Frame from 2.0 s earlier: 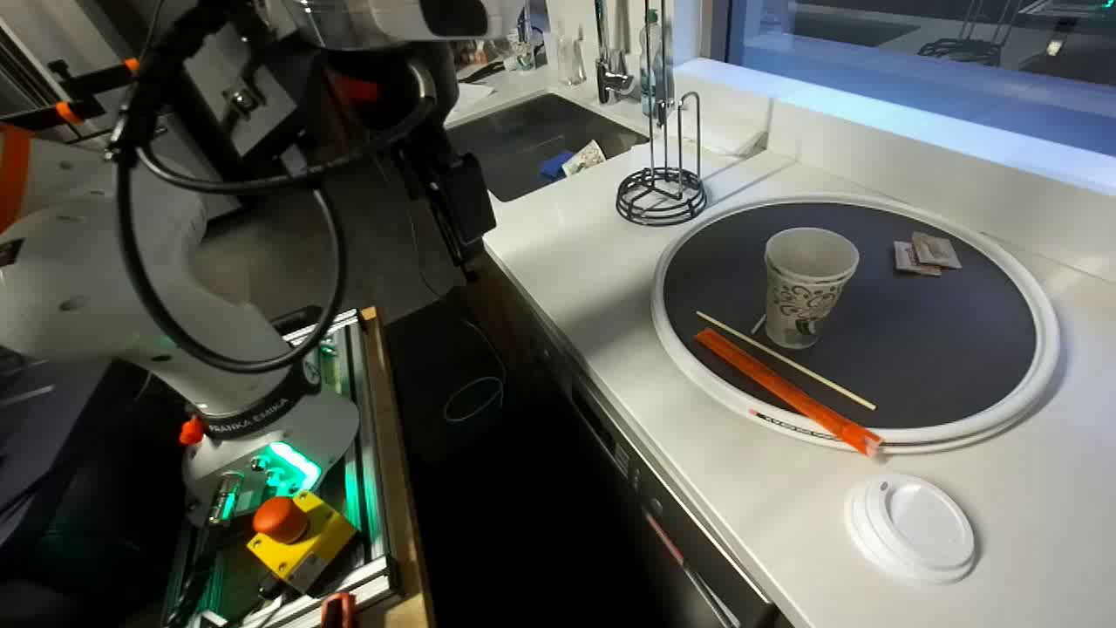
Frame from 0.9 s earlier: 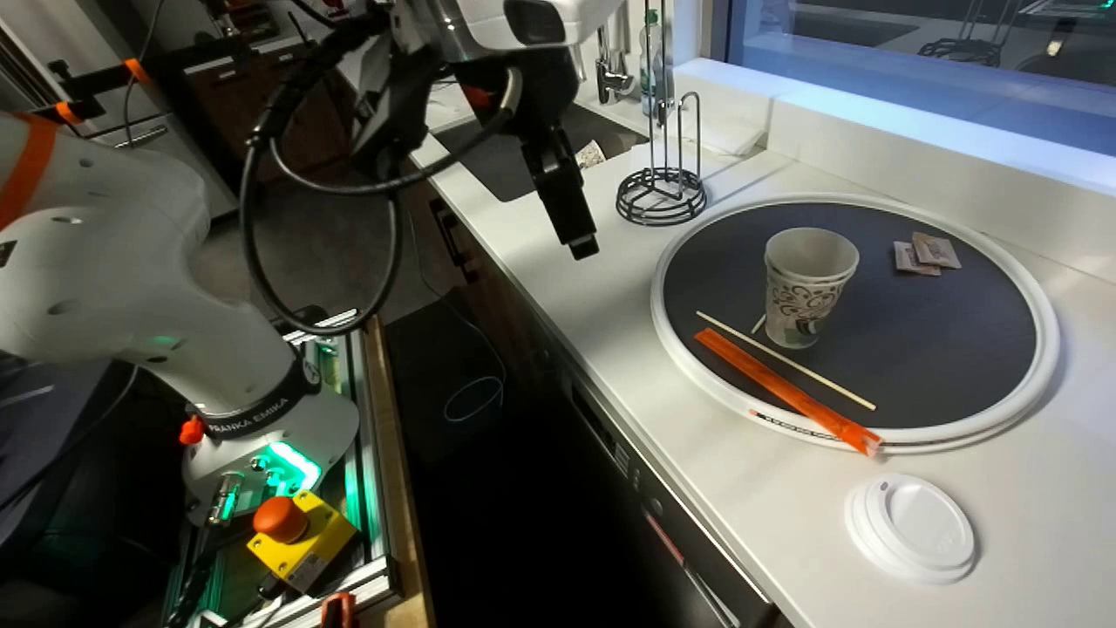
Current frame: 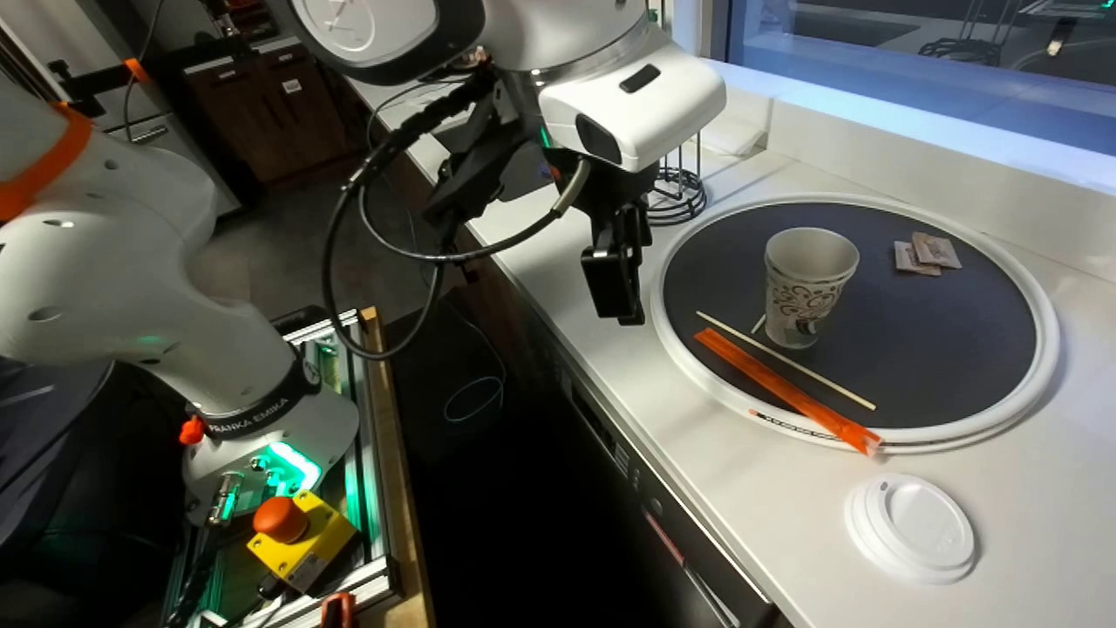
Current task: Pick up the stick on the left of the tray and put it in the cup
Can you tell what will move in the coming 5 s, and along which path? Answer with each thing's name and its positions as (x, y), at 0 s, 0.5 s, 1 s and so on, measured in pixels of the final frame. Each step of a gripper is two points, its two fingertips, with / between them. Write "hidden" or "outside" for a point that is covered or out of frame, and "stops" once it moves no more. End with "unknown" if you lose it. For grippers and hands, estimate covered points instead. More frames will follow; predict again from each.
gripper: (633, 322)/(639, 250) (667, 363)/(689, 288) (747, 411)/(770, 337) (807, 424)/(828, 351) (786, 411)/(793, 336) (737, 362)/(713, 293) (719, 234)/(670, 192) (706, 193)/(657, 159) (710, 192)/(659, 159) (748, 204)/(689, 189) (794, 210)/(730, 204)

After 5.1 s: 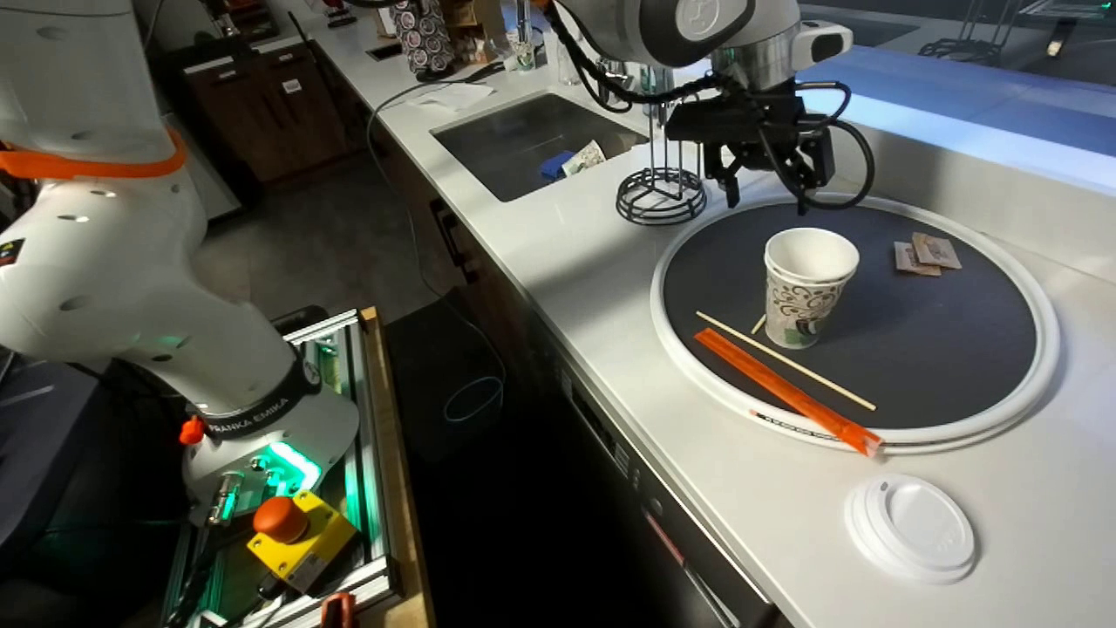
thin wooden stir stick: (790, 288) (790, 288) (790, 288) (789, 286) (788, 285) (790, 281) (796, 273) (789, 234) (781, 189) (788, 174) (804, 168)
thin wooden stir stick: (785, 359) (785, 359) (785, 359) (781, 358) (776, 356) (763, 348) stops
orange wrapped straw: (788, 392) (788, 392) (788, 392) (782, 390) (775, 388) (753, 376) stops
brown sugar packets: (926, 255) (926, 255) (926, 255) (930, 257) (934, 260) (944, 270) stops
gripper: (800, 211)/(735, 206) (821, 215)/(753, 209) (827, 233)/(762, 225) (839, 258)/(775, 244) (824, 265)/(789, 255) (811, 261)/(807, 260) (819, 257)/(815, 255) (830, 209)/(826, 207) (818, 153)/(814, 152) (832, 123)/(827, 121) (863, 99)/(857, 97)

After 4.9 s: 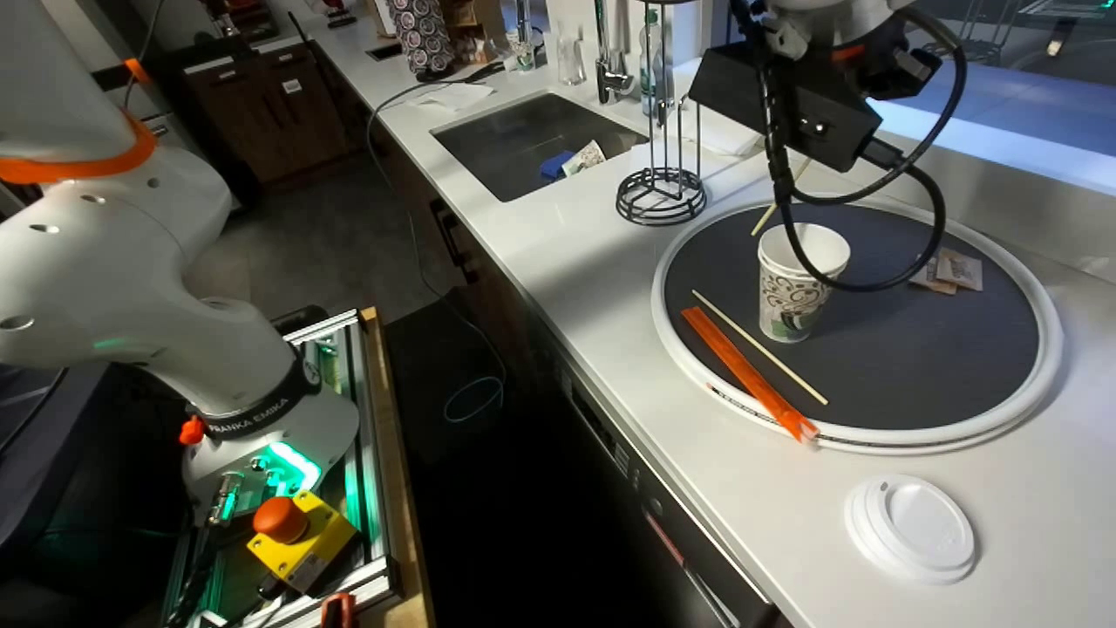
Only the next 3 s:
thin wooden stir stick: (802, 169) (814, 161) (828, 163) (837, 179) (843, 197) (846, 204) (840, 213)
gripper: (858, 100)/(853, 98) (873, 96)/(868, 94) (885, 95)/(880, 93) (895, 113)/(890, 110) (898, 136)/(890, 133) (922, 146)/(870, 126) (948, 155)/(858, 119)

